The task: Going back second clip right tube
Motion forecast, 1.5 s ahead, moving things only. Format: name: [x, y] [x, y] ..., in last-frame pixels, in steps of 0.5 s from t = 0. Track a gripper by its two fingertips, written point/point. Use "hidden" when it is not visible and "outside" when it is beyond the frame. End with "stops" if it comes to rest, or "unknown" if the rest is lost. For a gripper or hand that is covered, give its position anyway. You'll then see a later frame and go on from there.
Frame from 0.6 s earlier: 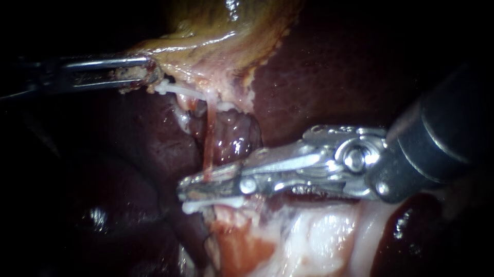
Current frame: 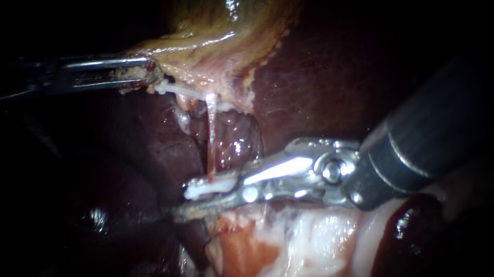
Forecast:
white surgical clip: [209, 188] [223, 178] [223, 179] [229, 181]
left gripper: [156, 65]/[159, 78] [155, 67]/[157, 80] [154, 67]/[157, 80] [166, 73]/[169, 87]
right gripper: [188, 186]/[172, 215] [222, 154]/[202, 189] [272, 144]/[265, 190] [303, 139]/[297, 191]

